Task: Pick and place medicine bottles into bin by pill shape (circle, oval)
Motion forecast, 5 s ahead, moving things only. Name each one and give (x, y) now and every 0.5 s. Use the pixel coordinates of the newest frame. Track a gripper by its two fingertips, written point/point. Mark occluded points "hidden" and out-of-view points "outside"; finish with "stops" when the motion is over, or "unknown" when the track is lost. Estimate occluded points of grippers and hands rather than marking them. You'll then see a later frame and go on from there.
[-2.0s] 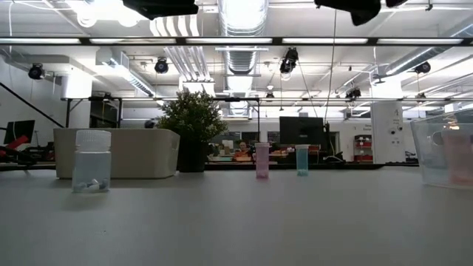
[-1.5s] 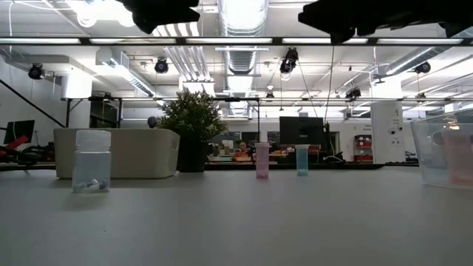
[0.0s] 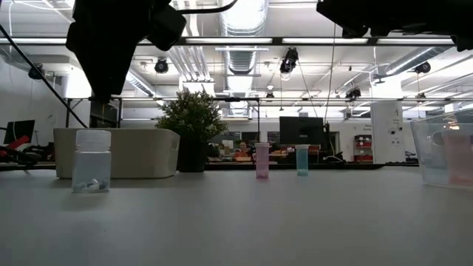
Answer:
clear pill bottle with white cap: (92, 161) (92, 161) (92, 161) (89, 161) (106, 134) (114, 115) (121, 98) (109, 109) (106, 110) (98, 127) (101, 132)
robot's left gripper: (106, 100)/(115, 90) (98, 122)/(112, 113) (92, 141)/(105, 134) (87, 147)/(93, 145) (105, 120)/(110, 114) (133, 85)/(137, 79) (119, 93)/(122, 91) (106, 103)/(109, 102) (102, 105)/(106, 104) (98, 121)/(103, 119) (96, 130)/(101, 129)

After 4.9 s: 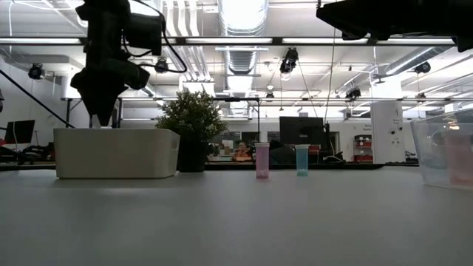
robot's left gripper: (98, 126)/(102, 125) (90, 138)/(94, 138) (89, 140)/(94, 139) (91, 140)/(95, 139) (90, 140)/(95, 139) (88, 140)/(97, 138) (96, 132)/(106, 129) (106, 130)/(97, 126) (115, 130)/(95, 129) (113, 137)/(90, 135) (116, 148)/(91, 146)
robot's right gripper: (323, 12)/(317, 15) (323, 12)/(317, 15) (323, 12)/(317, 15) (323, 12)/(317, 14) (323, 12)/(317, 14) (323, 12)/(317, 14) (323, 12)/(317, 14) (322, 11)/(316, 15) outside/(296, 0) (287, 13)/(289, 13) (288, 21)/(290, 21)

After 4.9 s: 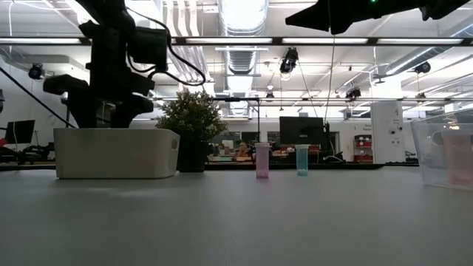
robot's left gripper: (116, 145)/(92, 144) (119, 153)/(94, 152) (126, 132)/(112, 129) (96, 128)/(103, 122) (104, 133)/(112, 131) (99, 152)/(107, 151) (97, 166)/(105, 165) (98, 168)/(103, 168) (100, 156)/(104, 156) (114, 129)/(117, 127) (176, 68)/(177, 63)
robot's right gripper: (288, 21)/(290, 20) (289, 23)/(291, 22) (290, 27)/(292, 26) (294, 27)/(297, 25) (296, 37)/(298, 35) (296, 38)/(298, 36) (296, 38)/(298, 36) (296, 36)/(298, 34) (296, 36)/(298, 34) (295, 35)/(298, 33) (272, 22)/(274, 24)

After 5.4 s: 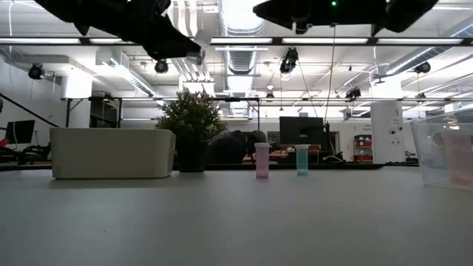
clear pill bottle with white cap: (200, 47) (209, 18) (214, 20) (219, 24) (224, 30) (231, 43) (231, 43) (231, 44) (214, 57) (168, 88) (127, 119)
robot's left gripper: (198, 52)/(198, 49) (209, 23)/(210, 18) (220, 29)/(221, 25) (220, 31)/(221, 26) (217, 41)/(218, 33) (219, 29)/(221, 21) (228, 33)/(230, 28) (228, 33)/(229, 29) (219, 45)/(221, 41) (168, 73)/(168, 70) (136, 108)/(135, 107)
robot's right gripper: (255, 11)/(257, 14) (236, 29)/(239, 35) (220, 35)/(225, 40) (221, 37)/(224, 40) (225, 42)/(228, 45) (233, 55)/(235, 58) (233, 55)/(235, 58) (233, 55)/(235, 58) (242, 53)/(244, 59) (255, 44)/(256, 51) (253, 49)/(255, 56)

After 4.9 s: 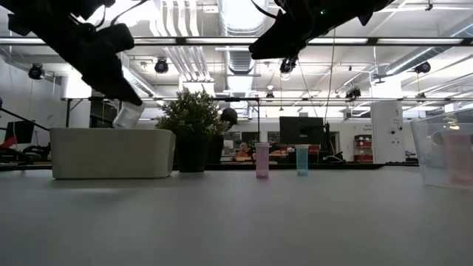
clear pill bottle with white cap: (129, 117) (118, 136) hidden hidden hidden hidden hidden hidden hidden hidden hidden
pink pill bottle: (262, 160) (262, 160) (262, 160) (262, 160) (262, 160) (262, 160) (262, 160) (262, 160) (262, 160) (263, 160) (268, 152)
robot's left gripper: (139, 103)/(139, 102) (129, 121)/(129, 121) (129, 132)/(131, 131) (124, 141)/(126, 143) (131, 127)/(133, 128) (147, 89)/(149, 88) (166, 26)/(169, 28) (167, 31)/(170, 34) (166, 36)/(169, 40) stops
robot's right gripper: (253, 49)/(255, 55) (253, 49)/(254, 56) (252, 49)/(254, 55) (252, 49)/(254, 56) (252, 48)/(254, 55) (254, 51)/(257, 62) (248, 91)/(257, 101) (254, 125)/(271, 131) (256, 147)/(273, 150) (259, 147)/(270, 148) (261, 147)/(269, 148)

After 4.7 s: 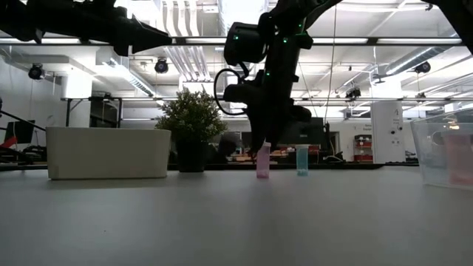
pink pill bottle: (263, 160) (272, 146) (303, 77) (419, 7) hidden hidden hidden hidden hidden hidden hidden
robot's right gripper: (261, 147)/(269, 148) (266, 139)/(274, 141) (300, 66)/(306, 72) (408, 0)/(414, 12) outside outside outside outside outside outside outside

